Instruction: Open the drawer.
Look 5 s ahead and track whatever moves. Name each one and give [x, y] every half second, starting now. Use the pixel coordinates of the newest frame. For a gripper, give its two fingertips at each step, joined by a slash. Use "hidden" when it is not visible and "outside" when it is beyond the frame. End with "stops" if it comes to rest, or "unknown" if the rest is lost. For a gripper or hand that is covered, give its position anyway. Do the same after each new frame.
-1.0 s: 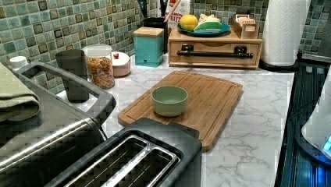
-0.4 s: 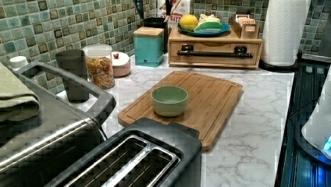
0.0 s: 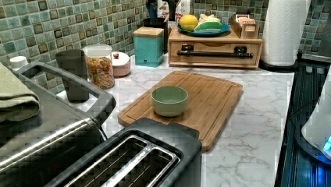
black robot gripper: [154, 24]/[172, 21] [169, 37]/[179, 29] [184, 42]/[189, 32] [198, 46]/[202, 35] [198, 46]/[203, 35] [200, 52]/[205, 40] [203, 59]/[208, 46] [206, 66]/[211, 52] [209, 73]/[214, 56] [213, 75]/[216, 58] [213, 78]/[216, 61]

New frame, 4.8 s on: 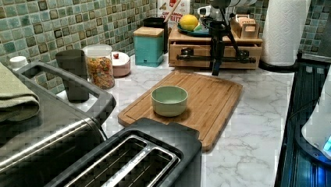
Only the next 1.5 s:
wooden drawer with black handle: [214, 49] [215, 54] [216, 60] [216, 63]
black robot gripper: [215, 75]/[217, 59] [210, 82]/[214, 66] [210, 93]/[214, 75] [207, 95]/[211, 78]

